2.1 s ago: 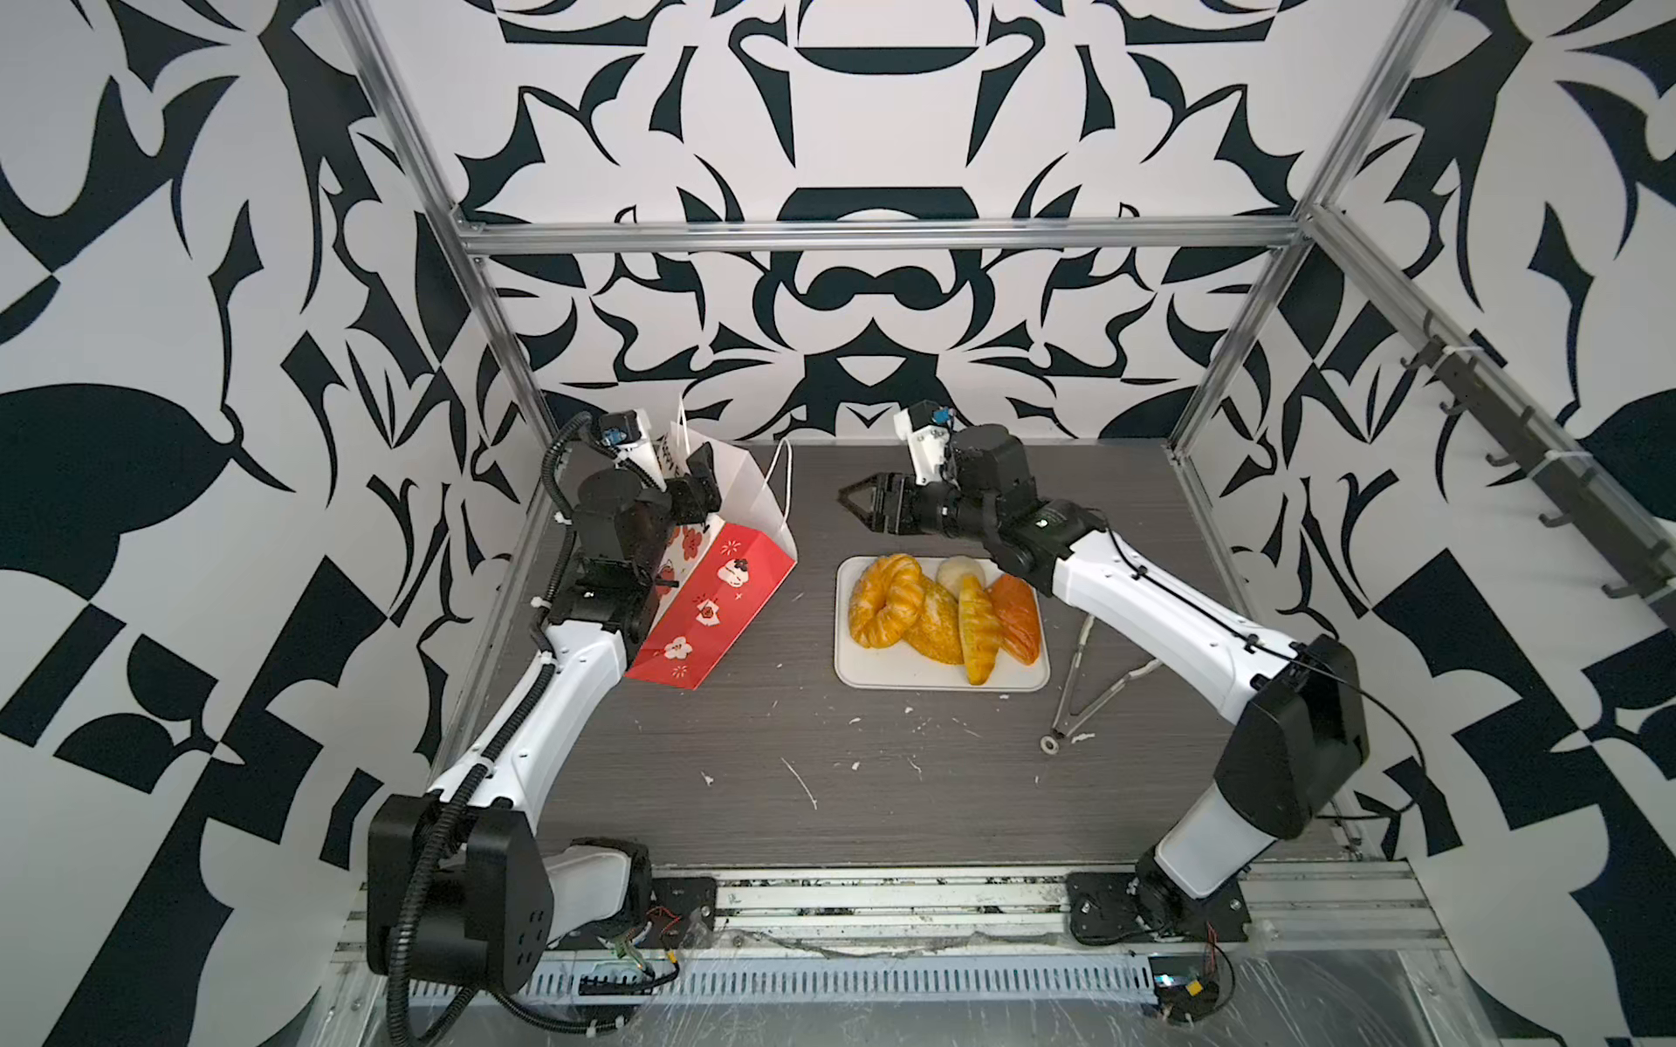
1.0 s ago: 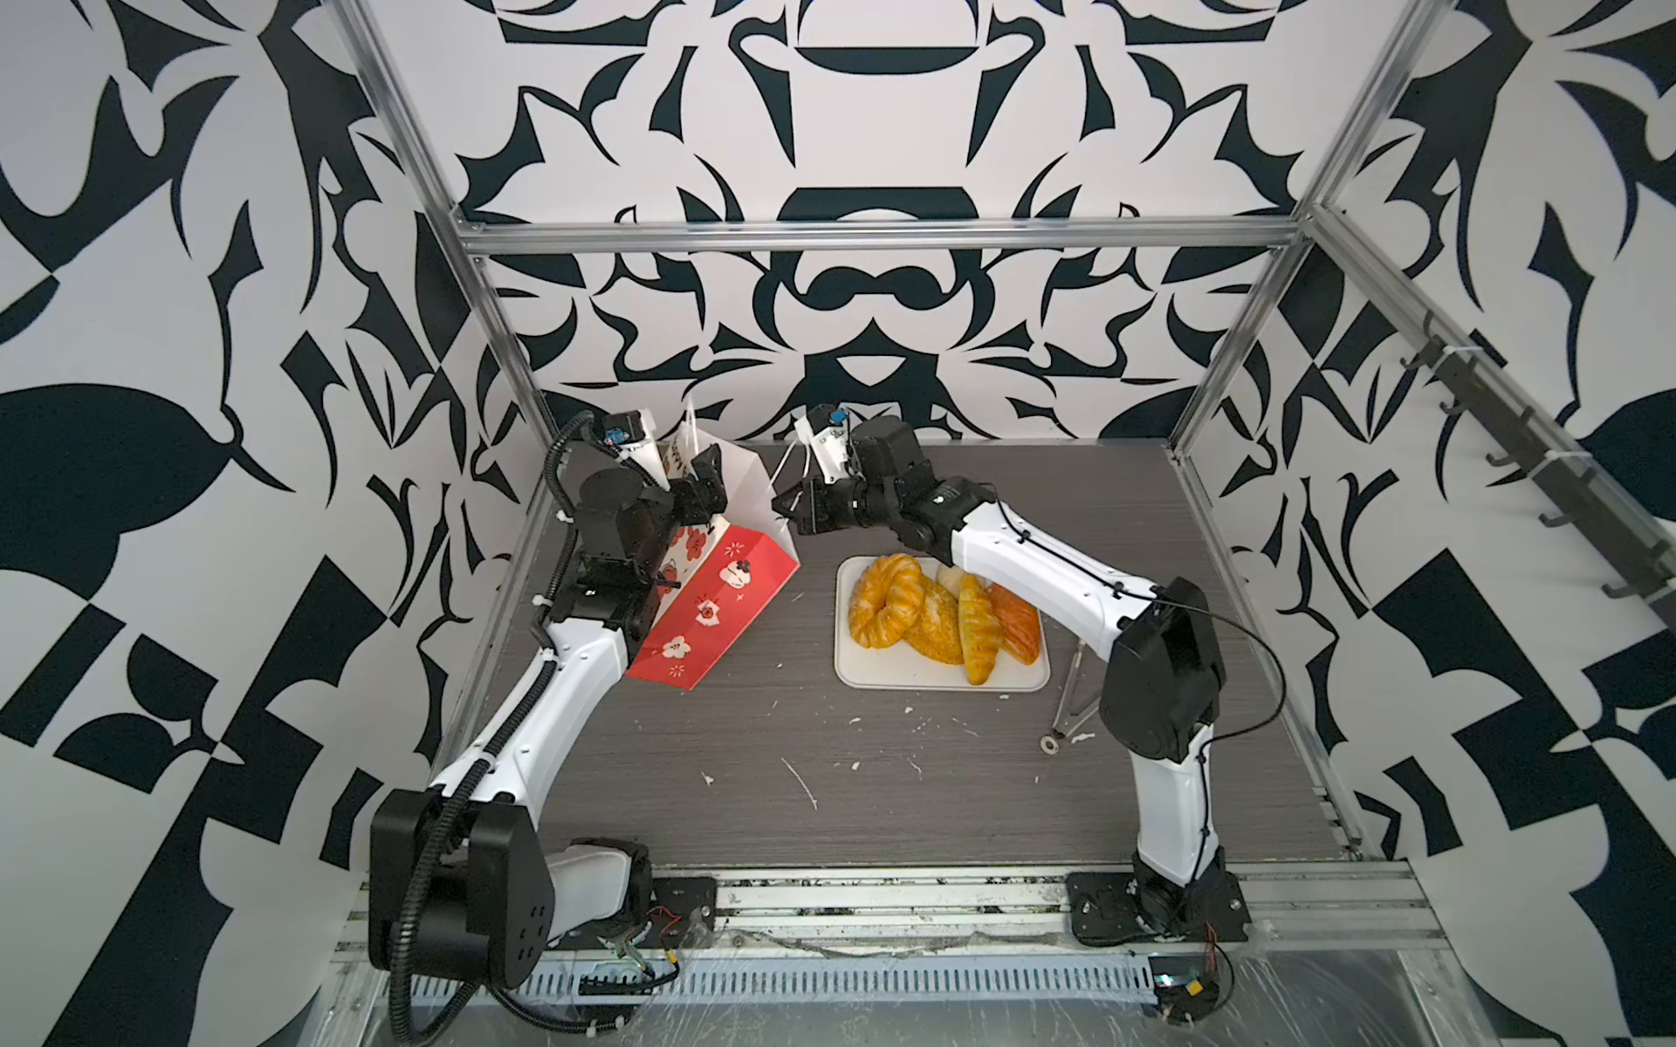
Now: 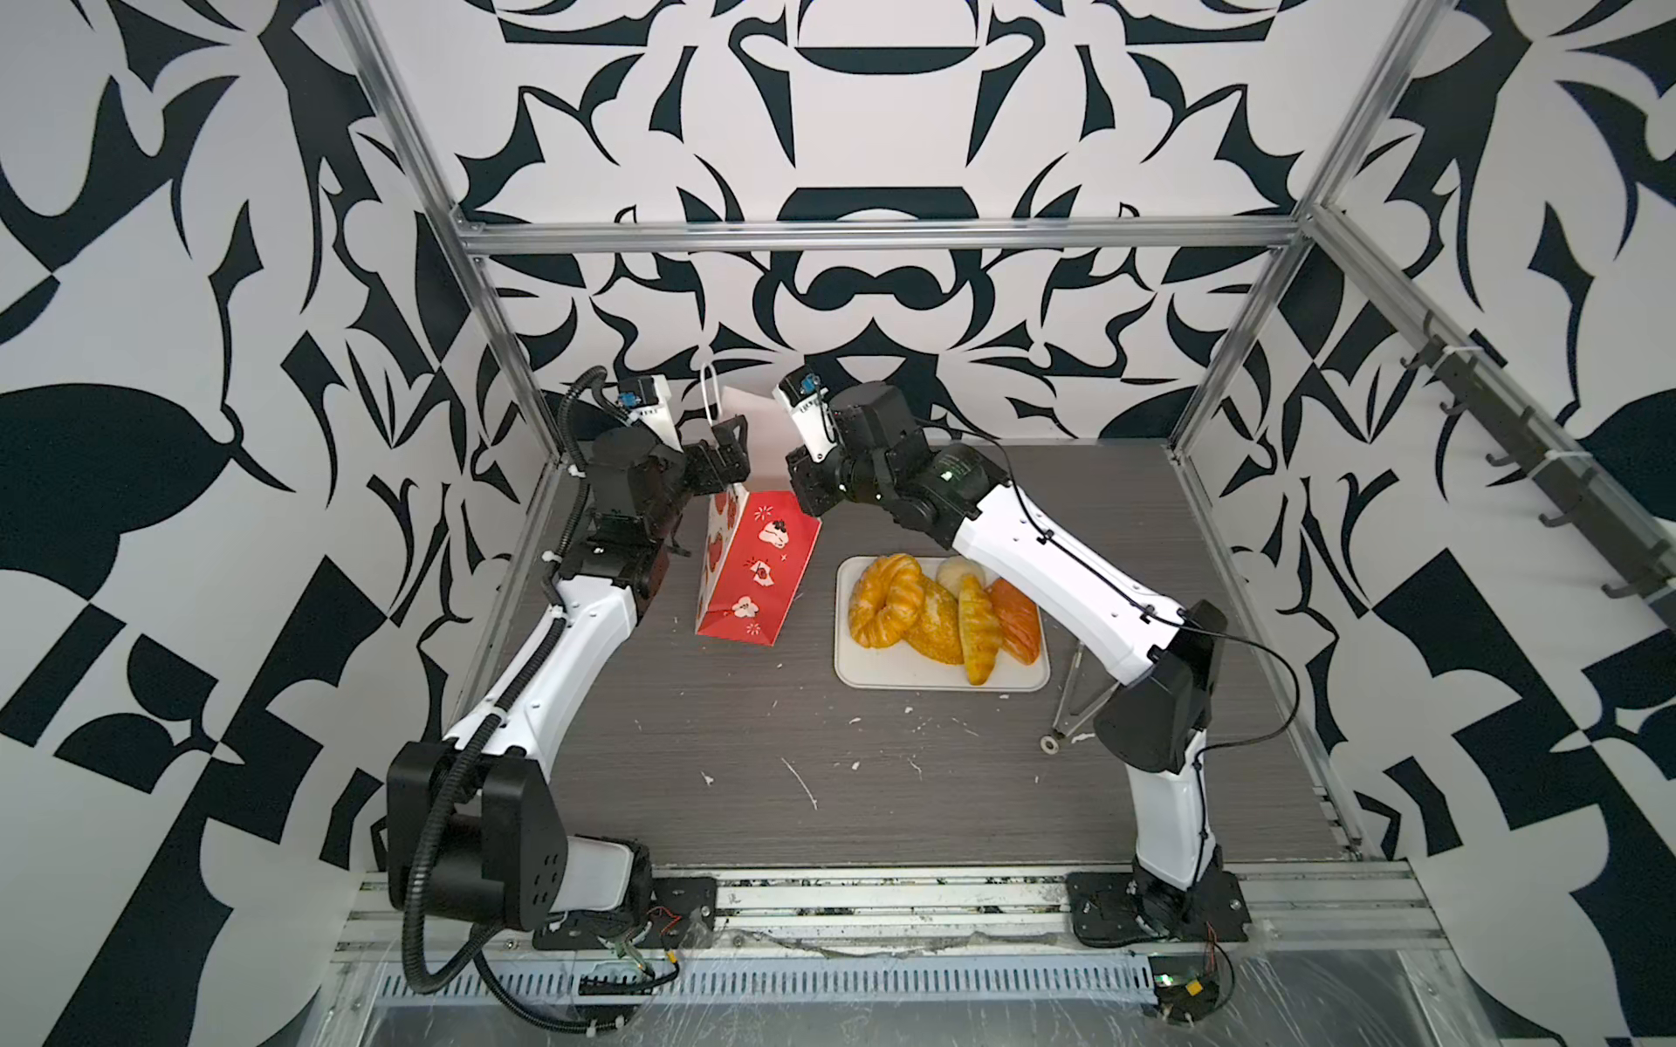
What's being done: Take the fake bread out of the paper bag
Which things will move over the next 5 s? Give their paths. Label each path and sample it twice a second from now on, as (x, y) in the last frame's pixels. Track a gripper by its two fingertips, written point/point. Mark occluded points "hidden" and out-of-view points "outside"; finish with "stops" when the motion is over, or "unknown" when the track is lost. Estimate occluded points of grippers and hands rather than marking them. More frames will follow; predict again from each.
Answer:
red and white paper bag: (757, 521) (729, 545) (725, 539) (711, 519) (707, 516) (725, 534) (752, 539) (749, 544) (748, 545) (759, 532) (772, 521)
robot's left gripper: (682, 431)/(746, 421) (691, 422)/(751, 404) (702, 424)/(759, 405) (692, 407)/(735, 378) (700, 411)/(739, 382) (703, 423)/(747, 401) (706, 425)/(750, 404) (711, 427)/(755, 406) (718, 430)/(760, 410) stops
robot's right gripper: (786, 462)/(787, 461) (779, 488)/(780, 487) (780, 489)/(780, 488) (769, 497)/(770, 496) (760, 507)/(775, 496) (785, 496)/(813, 476) (792, 484)/(818, 460) (754, 510)/(777, 483) (730, 493)/(751, 467) (738, 497)/(739, 496) (733, 491)/(733, 490)

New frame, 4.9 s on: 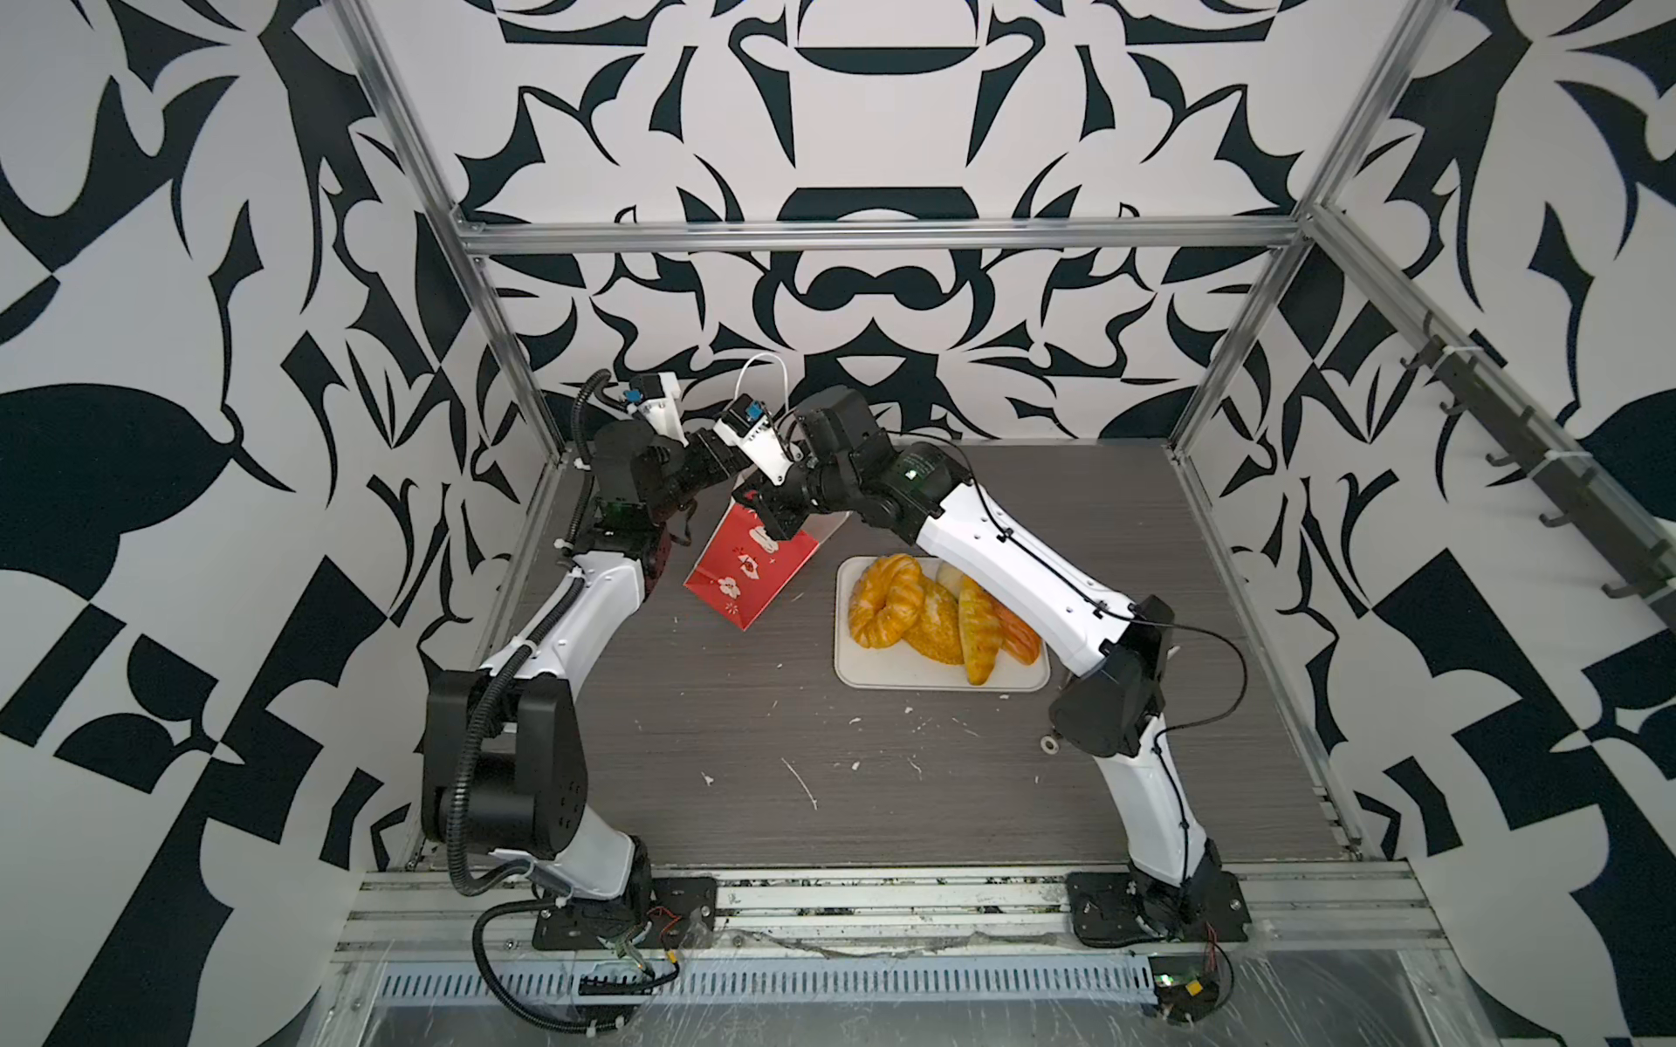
robot's left gripper: (724, 430)/(765, 411) (732, 424)/(769, 404) (681, 404)/(727, 388) (622, 448)/(684, 428) (610, 484)/(673, 459) (604, 495)/(667, 468) (590, 547)/(659, 523) (594, 566)/(661, 554) (596, 597)/(663, 584) stops
robot's right gripper: (736, 494)/(737, 493) (737, 496)/(738, 495) (738, 490)/(738, 489) (719, 519)/(742, 495) (723, 520)/(751, 489) (730, 508)/(759, 473) (852, 479)/(891, 445) (1047, 556)/(1095, 550) (1085, 587)/(1129, 589) (1084, 595)/(1132, 599) (1084, 599)/(1137, 605)

